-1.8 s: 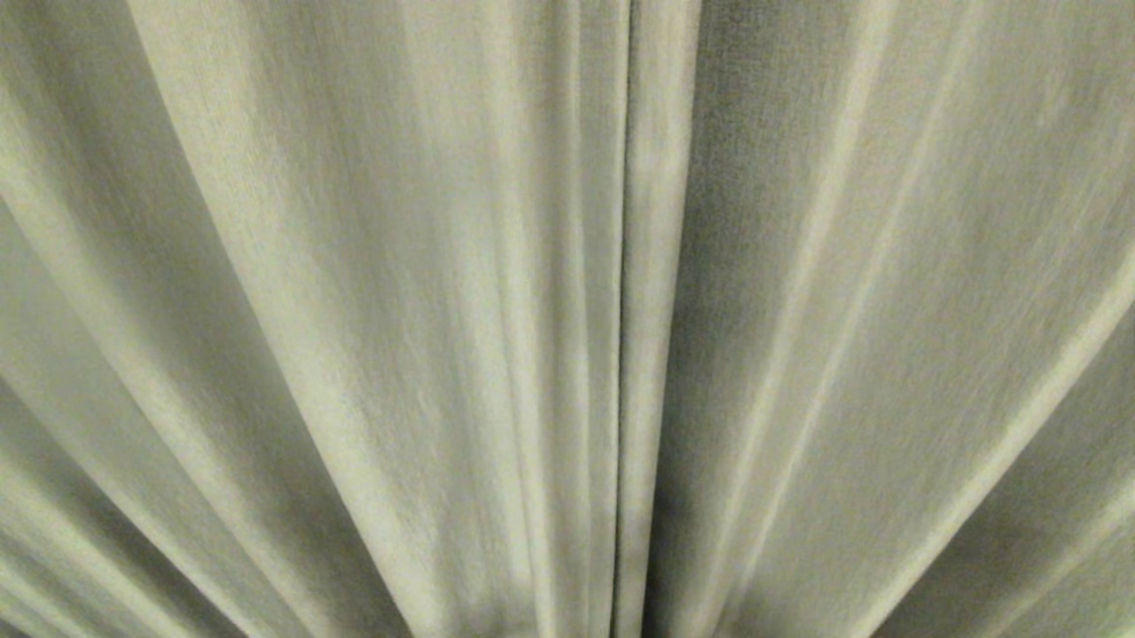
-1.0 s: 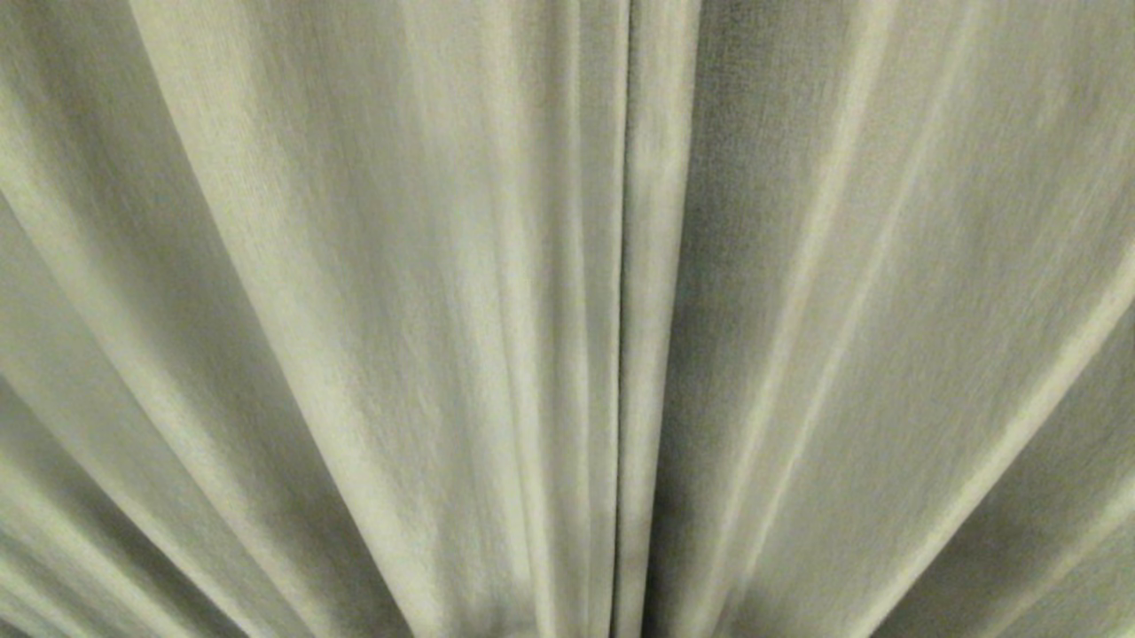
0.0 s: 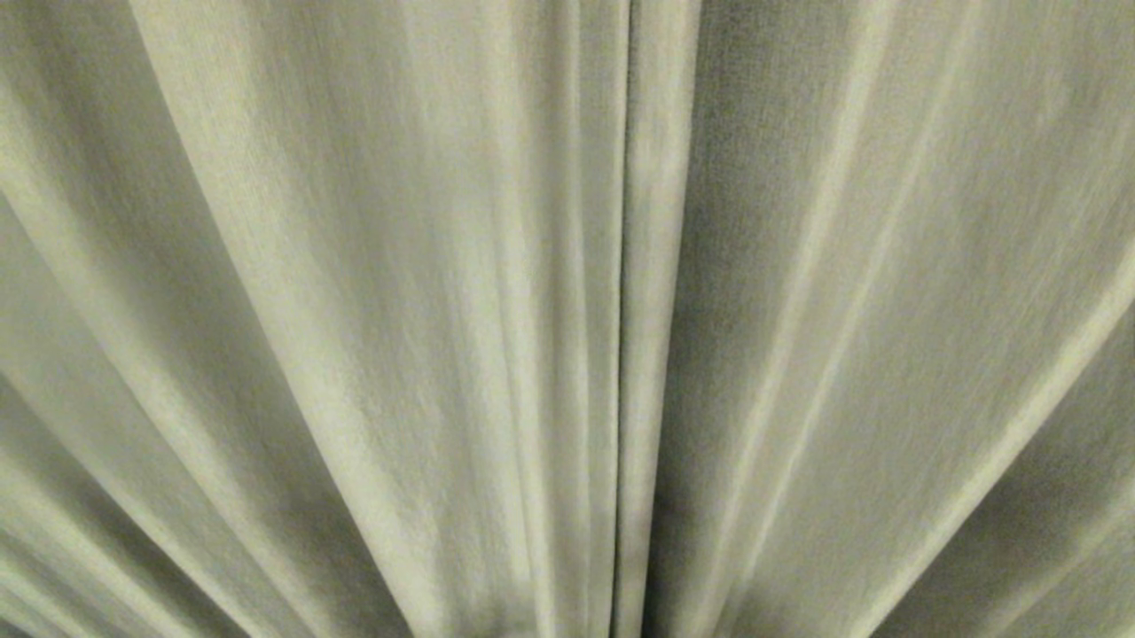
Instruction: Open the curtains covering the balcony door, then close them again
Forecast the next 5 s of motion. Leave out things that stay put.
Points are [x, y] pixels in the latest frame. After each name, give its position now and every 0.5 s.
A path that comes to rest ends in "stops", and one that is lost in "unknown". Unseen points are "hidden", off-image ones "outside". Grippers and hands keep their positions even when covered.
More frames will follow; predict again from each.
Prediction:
robot's right gripper: outside outside outside outside [1133, 157] [1074, 156] [1061, 152] [1064, 141] [1094, 126] outside outside

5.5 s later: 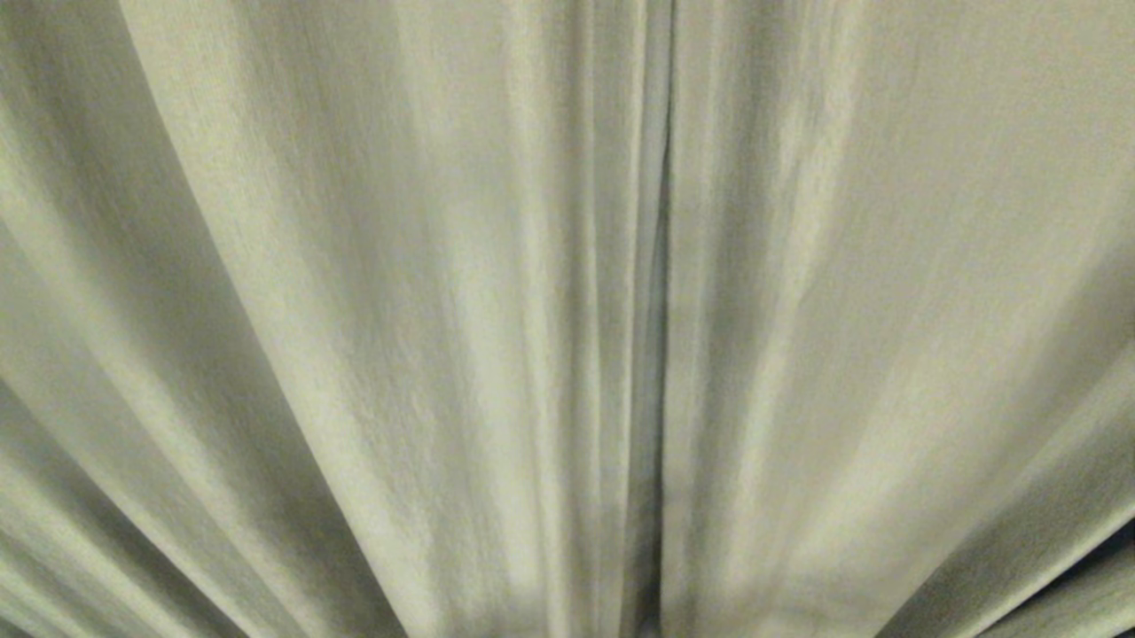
grey-green heavy curtain: [316, 319] [301, 321] [251, 333] [195, 349] [163, 369] [137, 398] [113, 447] [103, 480] [98, 504] [94, 520] [85, 538]
grey-green heavy curtain: [899, 319] [923, 327] [941, 336] [951, 345] [967, 358] [992, 385] [1016, 457] [1027, 494] [1036, 523] [1052, 566] [1070, 581]

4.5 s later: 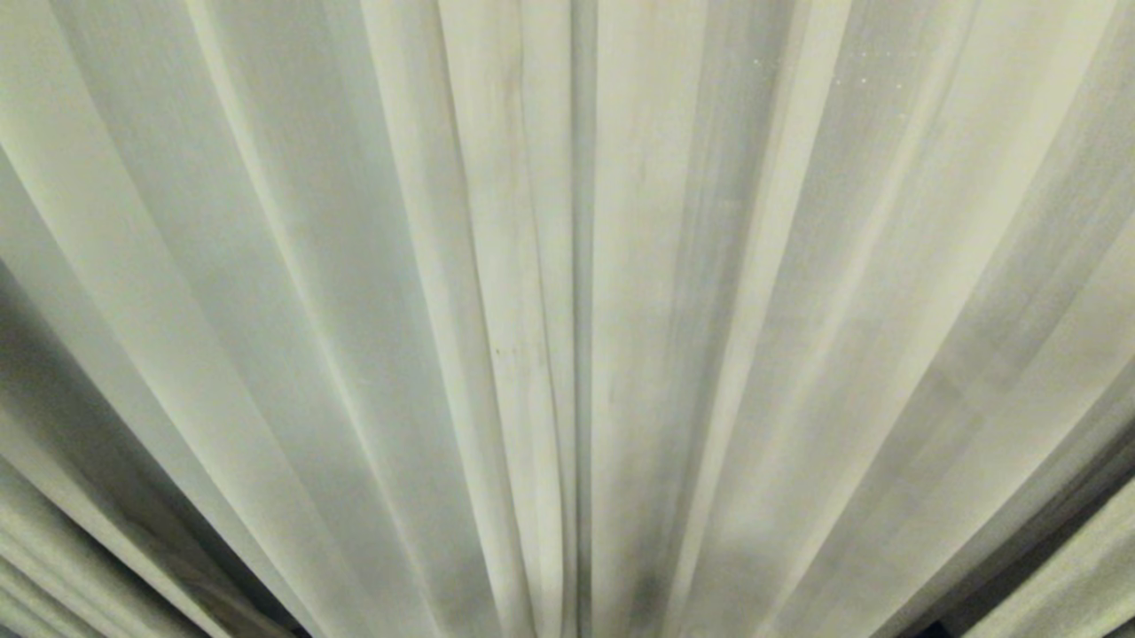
grey-green heavy curtain: [94, 521] [84, 539] [77, 554] [70, 567] [64, 580] [56, 587] [51, 591] stops
grey-green heavy curtain: [1053, 569] [1072, 582] [1077, 587] [1091, 600] [1112, 619] hidden hidden hidden hidden hidden hidden

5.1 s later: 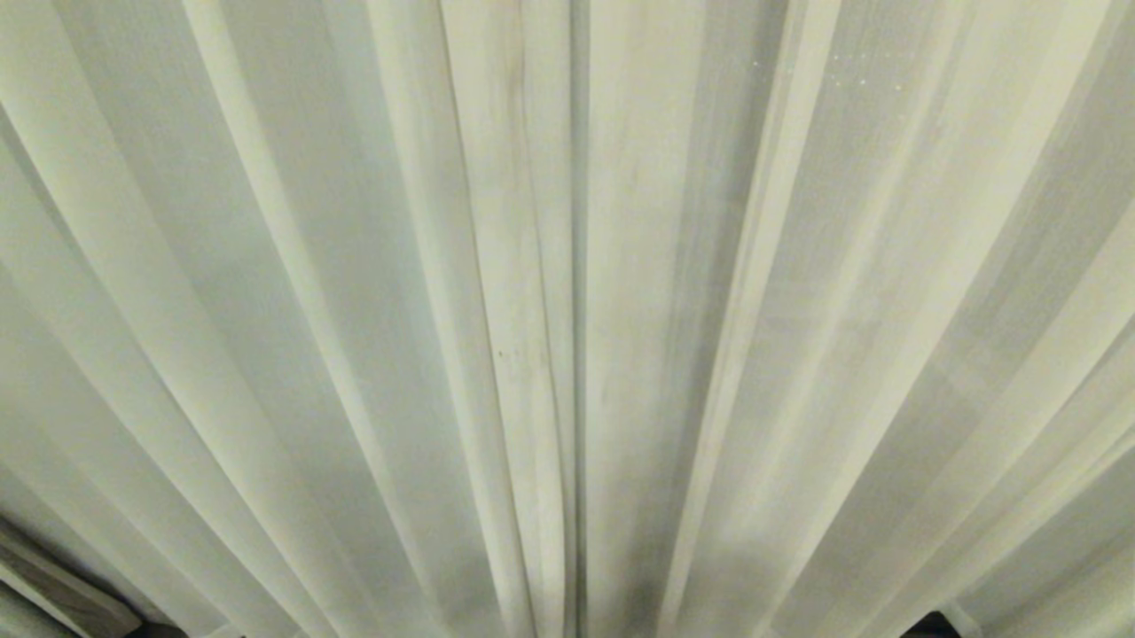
robot's left gripper: outside outside outside [74, 341] [273, 186] [381, 171] [404, 136] [460, 75] [493, 45] [494, 57] [492, 46]

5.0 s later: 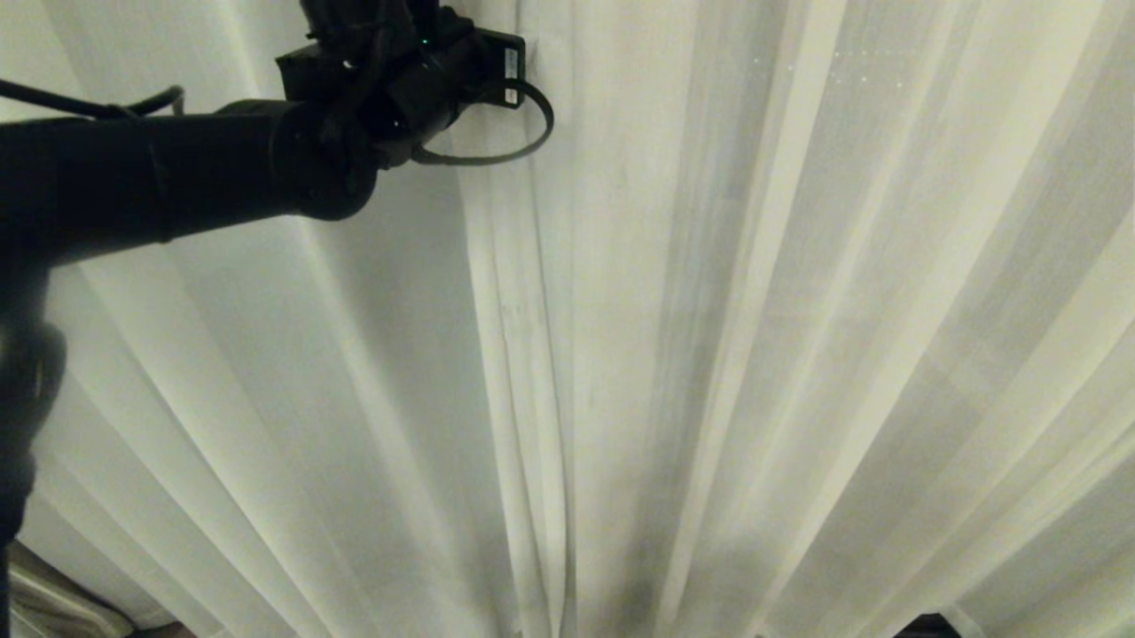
grey-green heavy curtain: [46, 597] [46, 597] [46, 597] [46, 597] [46, 597] [46, 597] [46, 597] [47, 596] [54, 590] [62, 581] [70, 572]
white sheer curtain: [291, 314] [286, 315] [273, 318] [256, 321] [237, 326] [219, 329] [209, 331] [205, 332] [204, 333] [205, 332] [211, 324]
white sheer curtain: [853, 317] [848, 317] [837, 315] [831, 314] [830, 314] [836, 314] [844, 315] [850, 316] [875, 322] [919, 331] [953, 350]
robot's left gripper: [492, 46] [466, 32] [416, 1] [346, 21] [289, 24] [241, 57] [210, 72] [203, 74] [187, 73] [172, 75] [167, 73]

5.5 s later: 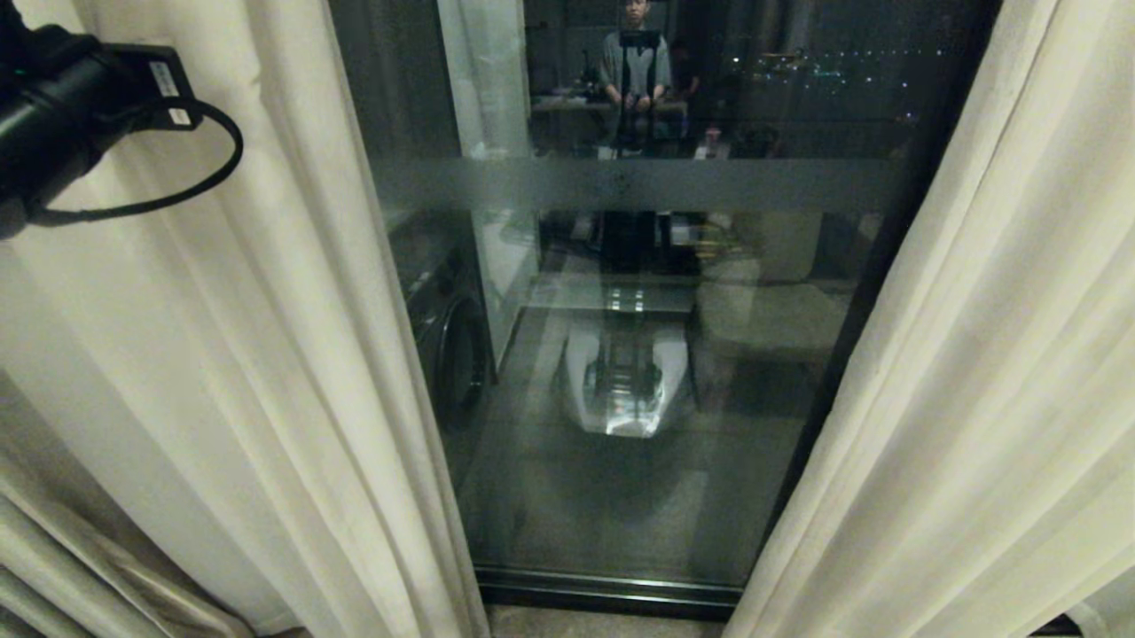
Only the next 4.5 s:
grey-green heavy curtain: [78, 564] [86, 545] [93, 527] [95, 521] [96, 515] [98, 508] [98, 508] [92, 517] [86, 527] [76, 553]
white sheer curtain: [218, 315] [231, 309] [243, 303] [240, 302] [239, 301] [242, 300] [233, 305] [208, 320] [182, 335] [160, 374]
white sheer curtain: [982, 369] [1009, 423] [1033, 472] [1038, 489] [1041, 500] stops
robot's left gripper: [159, 77] [154, 78] [154, 78] [160, 87] [161, 88] [169, 43] [99, 35] [26, 48] outside outside

